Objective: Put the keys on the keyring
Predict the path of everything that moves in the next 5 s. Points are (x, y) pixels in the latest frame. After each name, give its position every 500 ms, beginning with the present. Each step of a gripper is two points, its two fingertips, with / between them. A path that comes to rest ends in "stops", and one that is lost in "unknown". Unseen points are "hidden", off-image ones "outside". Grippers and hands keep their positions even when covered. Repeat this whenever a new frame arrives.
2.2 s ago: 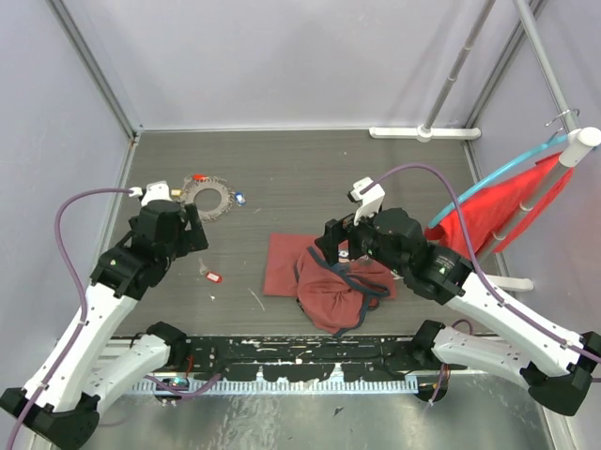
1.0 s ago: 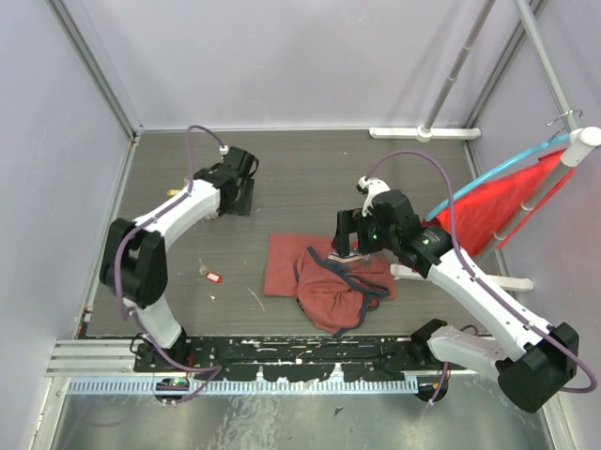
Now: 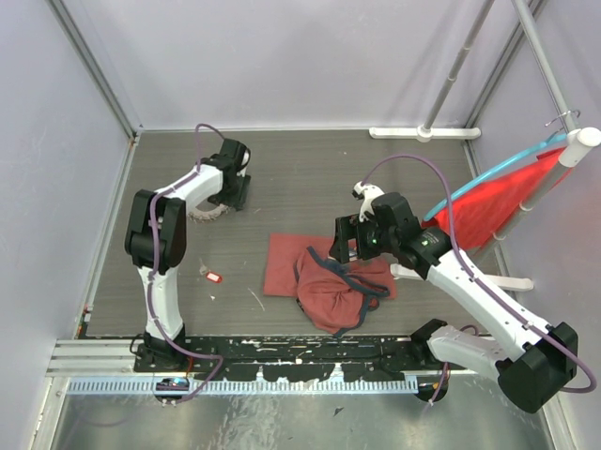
large metal keyring disc: (207, 199) (206, 199) (205, 199) (205, 200) (208, 200) (216, 206) (242, 221) (268, 234) (289, 240) stops
red cloth with blue hanger: (496, 199) (495, 198) (495, 198) (494, 197) (495, 198) (497, 199) (505, 191) (510, 191) (511, 199) stops
robot's left gripper: (219, 204)/(236, 208) (220, 207)/(232, 210) (218, 207)/(228, 210) (221, 208)/(226, 209) (223, 209)/(228, 210) (226, 208)/(231, 209) (248, 213)/(253, 215) (255, 212)/(260, 214) (277, 215)/(281, 219) (285, 212)/(289, 217) (290, 213)/(294, 217)
robot's right gripper: (332, 253)/(359, 245) (331, 254)/(356, 247) (330, 255)/(355, 248) (330, 256)/(355, 249) (330, 255)/(355, 248) (332, 253)/(357, 246) (340, 237)/(369, 233) (342, 226)/(370, 219) (341, 224)/(366, 201) (328, 233)/(342, 205) (304, 244)/(318, 219)

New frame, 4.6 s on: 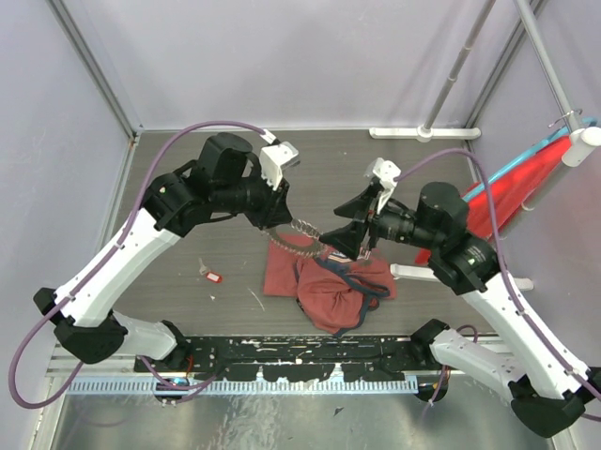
large metal keyring disc: (296, 237) (292, 242) (292, 240) (298, 237) (306, 233) (316, 217) (320, 212) (317, 226) (315, 223) (298, 223) (256, 232)
robot's left gripper: (286, 212)/(290, 216) (292, 214)/(295, 219) (293, 216)/(297, 221) (293, 216)/(296, 221) (281, 204)/(296, 228) (259, 192)/(280, 220) (242, 188)/(262, 222) (244, 192)/(261, 227) (225, 180)/(250, 199) (170, 193)/(198, 187) (130, 200)/(167, 191)
robot's right gripper: (320, 237)/(333, 212) (303, 242)/(318, 216) (295, 234)/(305, 216) (293, 229)/(297, 221) (297, 226)/(298, 223) (327, 208)/(329, 205) (336, 214)/(337, 209) (334, 225)/(335, 220) (318, 205)/(320, 202) (310, 205)/(313, 204) (242, 219)/(244, 218)

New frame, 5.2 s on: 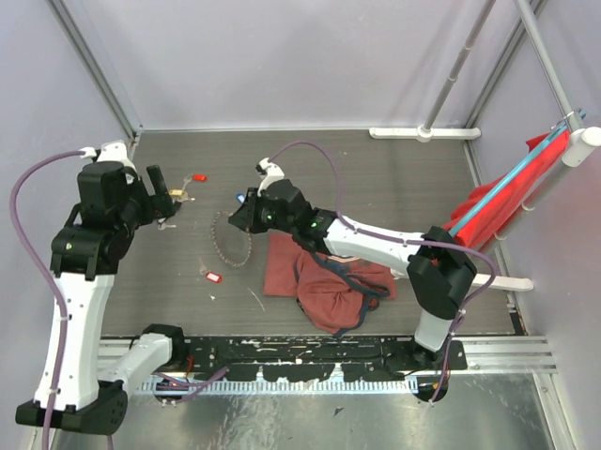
large metal keyring disc: (231, 239) (277, 233) (307, 241) (315, 246) (317, 247) (317, 247) (323, 246) (336, 246) (339, 247) (318, 243) (295, 250)
keys with yellow and black tags: (178, 198) (178, 198) (178, 198) (178, 198) (183, 200) (192, 201) (241, 206) (279, 218) stops
key with blue tag: (241, 199) (241, 199) (241, 199) (241, 199) (241, 199) (241, 199) (244, 199) hidden (268, 199) stops
robot's left gripper: (131, 205)/(168, 196) (159, 205)/(182, 194) (158, 207)/(177, 195) (161, 195)/(179, 184) (166, 200)/(182, 192) (185, 201)/(194, 197) (243, 203)/(248, 203) (265, 211)/(285, 212) (243, 196)/(270, 201) (229, 190)/(253, 215) (221, 195)/(239, 235)
robot's right gripper: (232, 219)/(235, 219) (276, 214)/(279, 213) (311, 226)/(314, 225) (315, 229)/(317, 228) (316, 231)/(318, 230) (316, 231)/(318, 231) (322, 230)/(325, 230) (337, 230)/(340, 230) (340, 234)/(343, 232) (321, 236)/(322, 233) (304, 247)/(304, 243)

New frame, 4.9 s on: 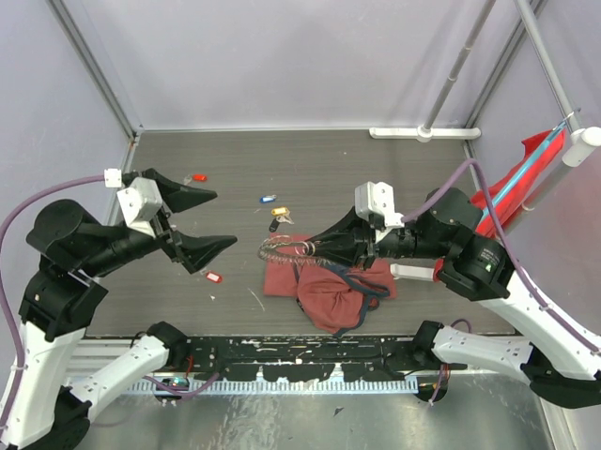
large metal keyring disc: (295, 250) (297, 248) (315, 229) (329, 214) (329, 215) (330, 217) (330, 221) (328, 224) (327, 228) stops
robot's left gripper: (220, 195)/(238, 234) (228, 186)/(247, 223) (234, 180)/(254, 211) (269, 198)/(288, 234) (305, 213)/(323, 242) (300, 209)/(319, 232) (300, 214)/(316, 235) (311, 218)/(321, 231) (321, 217)/(329, 229) (317, 213)/(325, 224) (320, 214)/(327, 224)
robot's right gripper: (304, 247)/(304, 243) (305, 245)/(305, 241) (314, 219)/(315, 215) (328, 203)/(330, 200) (324, 205)/(326, 202) (324, 206)/(326, 204) (328, 210)/(330, 207) (329, 214)/(330, 211) stops

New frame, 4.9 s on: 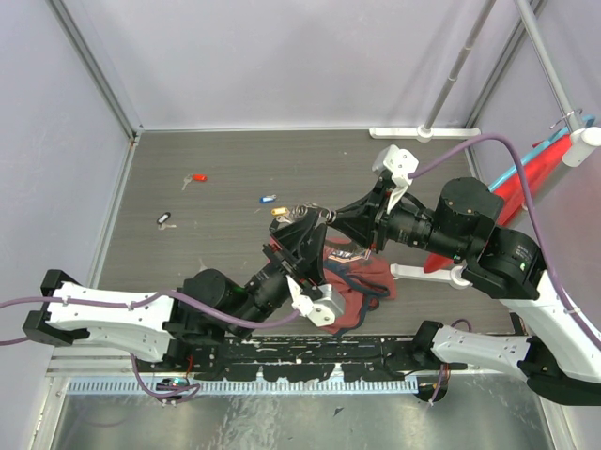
large metal keyring disc: (327, 231) (327, 232) (328, 233) (328, 234) (324, 233) (311, 235) (303, 242) (302, 261) (305, 283) (270, 303) (257, 307)
robot's left gripper: (319, 213)/(326, 223) (323, 217)/(326, 220) (326, 218)/(326, 218) (321, 217)/(321, 217) (316, 218)/(316, 218) (305, 209)/(305, 209) (302, 215)/(302, 215) (305, 218)/(305, 218) (306, 217)/(306, 217) (296, 210)/(296, 210) (236, 189)/(254, 196)
robot's right gripper: (328, 218)/(330, 215) (330, 219)/(332, 216) (329, 221)/(331, 218) (331, 223)/(333, 220) (328, 225)/(330, 221) (330, 230)/(333, 223) (331, 241)/(336, 226) (318, 234)/(322, 219) (308, 227)/(310, 220) (326, 211)/(326, 210) (307, 251)/(312, 245)

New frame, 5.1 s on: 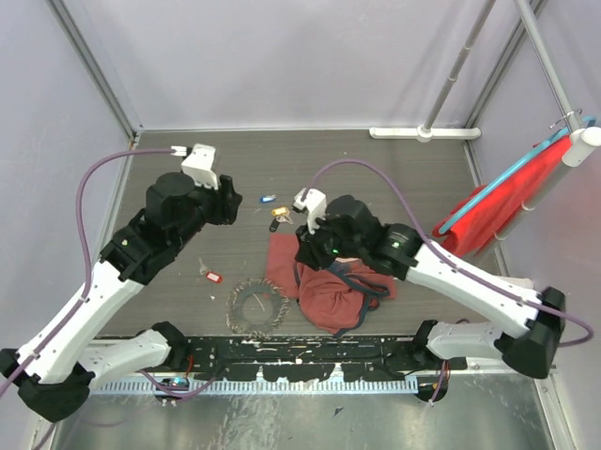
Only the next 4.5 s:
robot's left gripper: (222, 191)/(241, 195) (200, 209)/(221, 211) (198, 214)/(220, 217) (198, 214)/(220, 217) (199, 214)/(220, 217) (199, 214)/(221, 217) (199, 214)/(220, 217) (187, 213)/(209, 215) stops
robot's right gripper: (298, 258)/(303, 252) (270, 268)/(276, 265) (277, 279)/(283, 280) (266, 280)/(272, 281) (266, 281)/(271, 282) (267, 282)/(273, 283) (263, 280)/(270, 280) (244, 277)/(253, 277) (247, 275)/(256, 275) (246, 281)/(253, 280)

